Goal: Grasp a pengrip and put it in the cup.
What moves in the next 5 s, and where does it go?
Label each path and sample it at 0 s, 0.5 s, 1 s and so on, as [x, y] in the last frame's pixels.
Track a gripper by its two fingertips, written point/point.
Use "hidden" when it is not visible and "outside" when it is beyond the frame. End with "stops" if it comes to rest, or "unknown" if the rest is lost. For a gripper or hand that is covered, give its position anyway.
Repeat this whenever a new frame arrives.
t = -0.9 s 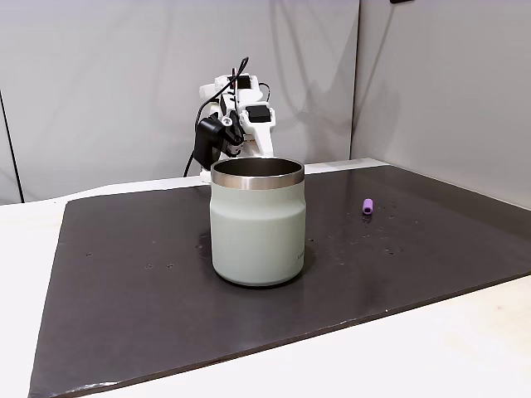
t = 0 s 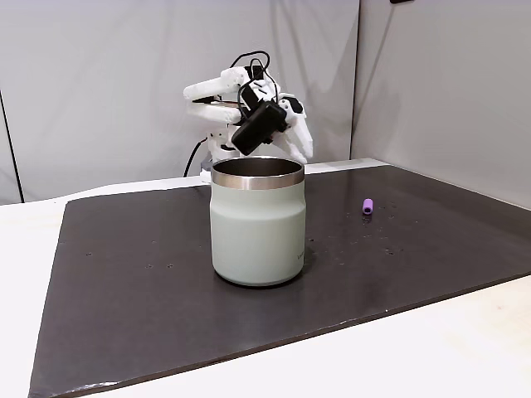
purple pen grip: [368, 206] [368, 206] [368, 206] [368, 206] [368, 206] [368, 206] [365, 206] [362, 206] [343, 163] [320, 108] [287, 88]
white robot gripper: [305, 163]/[311, 158] [318, 157]/[325, 153] [331, 147]/[344, 142] [353, 141]/[381, 140] [352, 169]/[381, 168] [351, 198]/[382, 196] [352, 209]/[377, 208] [354, 209]/[369, 210] [336, 164]/[349, 165] [314, 108]/[326, 110] [281, 87]/[291, 89]

